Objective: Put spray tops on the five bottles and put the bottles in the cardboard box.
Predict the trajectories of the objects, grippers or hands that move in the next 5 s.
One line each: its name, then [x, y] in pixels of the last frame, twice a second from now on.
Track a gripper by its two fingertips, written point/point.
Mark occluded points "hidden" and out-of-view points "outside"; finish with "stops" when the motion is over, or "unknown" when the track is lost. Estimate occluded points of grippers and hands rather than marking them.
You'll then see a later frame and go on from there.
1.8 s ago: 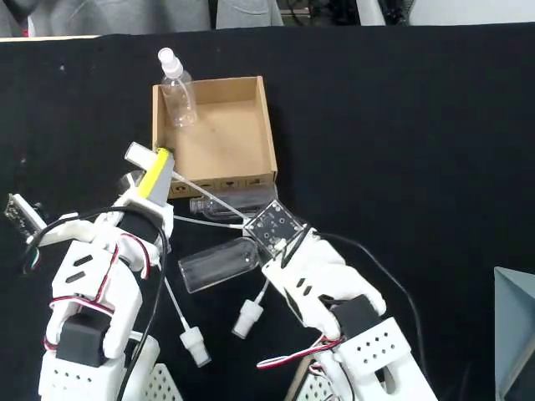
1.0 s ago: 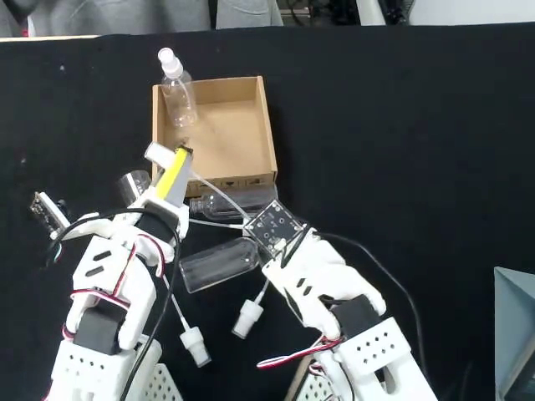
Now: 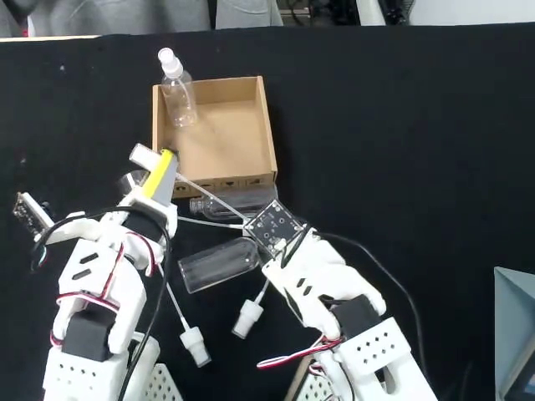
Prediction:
white spray top with tube: [181, 178] [186, 180] [191, 182] [196, 184] [211, 194] [225, 204] [232, 210] [223, 206] [219, 206] [223, 210] [242, 225]
left gripper: [158, 162]/[169, 150] [164, 164]/[176, 151] [171, 165]/[182, 153] [177, 167]/[189, 155] [191, 175]/[204, 165] [204, 184]/[218, 174] [210, 188]/[226, 179] [200, 184]/[217, 175] [195, 183]/[213, 175] [197, 186]/[217, 179] [210, 197]/[235, 195]
right gripper: [248, 241]/[276, 219] [248, 241]/[276, 219] [248, 241]/[276, 219] [248, 241]/[276, 219] [248, 239]/[276, 216] [247, 237]/[276, 212] [245, 235]/[274, 210] [239, 232]/[264, 206] [236, 231]/[257, 204] stops

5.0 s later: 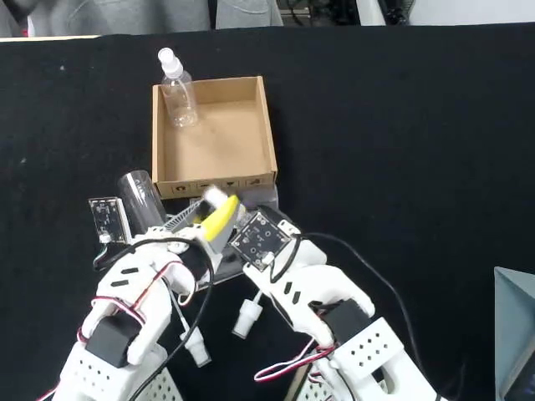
white spray top with tube: [242, 225] [248, 228] [250, 229] [249, 228] [248, 227] [248, 227] [248, 228] [248, 228] [248, 228] [250, 229] [253, 231]
left gripper: [210, 197]/[235, 195] [192, 192]/[221, 184] [184, 188]/[214, 179] [182, 186]/[211, 177] [181, 184]/[208, 176] [178, 183]/[205, 174] [175, 181]/[202, 173] [175, 181]/[201, 173] [185, 184]/[210, 176] [195, 189]/[221, 184] [206, 196]/[233, 195]

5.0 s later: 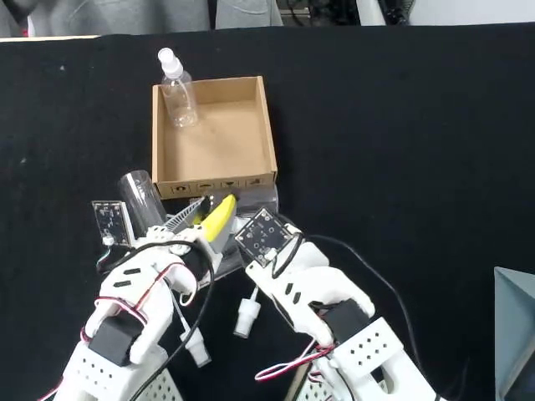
white spray top with tube: [253, 231] [267, 229] [272, 230] [272, 224] [275, 211] [264, 171] [231, 138] [206, 115] [190, 104] [183, 101] [179, 101]
clear plastic bottle: [267, 238] [275, 237] [279, 236] [278, 229] [280, 213] [268, 177] [235, 151] [211, 131] [197, 121] [190, 118] [187, 118]
left gripper: [206, 196]/[233, 195] [178, 192]/[205, 186] [125, 187]/[151, 174] [94, 183]/[117, 165] [89, 179]/[112, 162] [89, 179]/[112, 161] [89, 179]/[112, 161] [89, 179]/[112, 161] [89, 179]/[112, 161] [87, 179]/[109, 161] [83, 179]/[105, 161]
right gripper: [240, 235]/[264, 211] [247, 229]/[273, 204] [250, 230]/[278, 206] [248, 223]/[277, 200] [249, 205]/[280, 179] [237, 166]/[270, 141] [202, 136]/[236, 115] [182, 119]/[214, 102] [171, 113]/[202, 99] [165, 111]/[196, 97] [162, 110]/[193, 97]

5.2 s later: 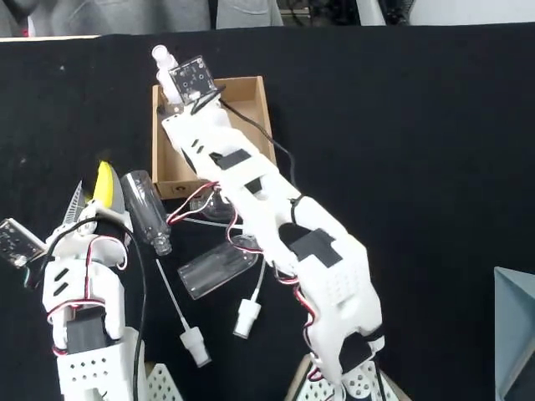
white spray top with tube: [178, 101] [181, 101] [184, 101] [186, 103] [187, 108] stops
clear plastic bottle: [186, 119] [188, 120] [190, 121] [192, 122] [193, 127] stops
clear bottle with spray top: [173, 87] [174, 88] [175, 88] [176, 89] [176, 91] [174, 94] [172, 97] stops
right gripper: [160, 109]/[192, 97] [164, 115]/[196, 102] [168, 121]/[199, 108] [171, 125]/[202, 113] [175, 135]/[206, 120] [180, 145]/[211, 128] [183, 151]/[214, 133] [185, 152]/[239, 127] [187, 150]/[243, 123] [191, 148]/[248, 121] [200, 142]/[253, 122]

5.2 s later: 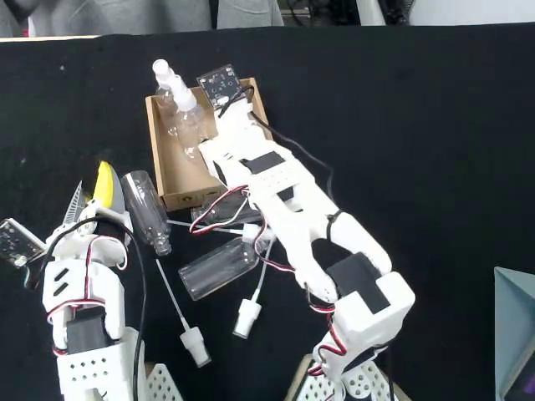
left gripper: [82, 180]/[103, 161] [82, 180]/[103, 161] [82, 180]/[103, 161] [82, 180]/[103, 161] [82, 180]/[103, 161] [82, 180]/[103, 161] [82, 180]/[103, 161] [82, 180]/[103, 161] [75, 182]/[96, 162] [69, 183]/[90, 163] [69, 183]/[90, 163]
right gripper: [204, 140]/[256, 122] [207, 152]/[257, 136] [205, 149]/[256, 136] [205, 148]/[256, 133] [210, 151]/[260, 134] [221, 160]/[269, 145] [229, 181]/[272, 162] [225, 208]/[262, 179] [226, 226]/[253, 189] [230, 237]/[248, 195] [232, 238]/[244, 194]

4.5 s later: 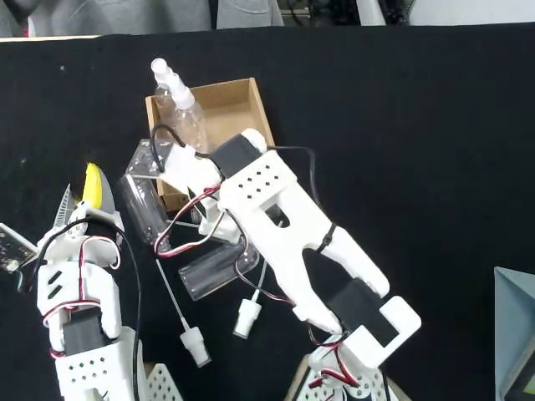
clear plastic bottle: [237, 209] [237, 209] [237, 209] [238, 212] [245, 221] [247, 229] [252, 221] [275, 215] [306, 215] [315, 214] [334, 205]
clear plastic bottle: [223, 267] [223, 267] [223, 267] [224, 270] [227, 281] stops
white spray top with tube: [232, 231] [232, 231] [232, 231] [233, 237] [236, 261] stops
left gripper: [69, 183]/[90, 163] [69, 183]/[90, 163] [69, 183]/[90, 163] [69, 183]/[90, 163] [69, 183]/[90, 163] [69, 183]/[90, 163] [69, 183]/[90, 163] [69, 183]/[90, 163] [73, 182]/[94, 163] [77, 188]/[100, 170] [114, 199]/[143, 190]
right gripper: [230, 237]/[248, 195] [232, 238]/[244, 194] [234, 239]/[241, 194] [235, 239]/[241, 197] [238, 240]/[245, 206] [240, 245]/[248, 211] [245, 236]/[260, 207] [266, 227]/[288, 205] [294, 225]/[320, 209] [301, 220]/[329, 208] [319, 205]/[349, 199]

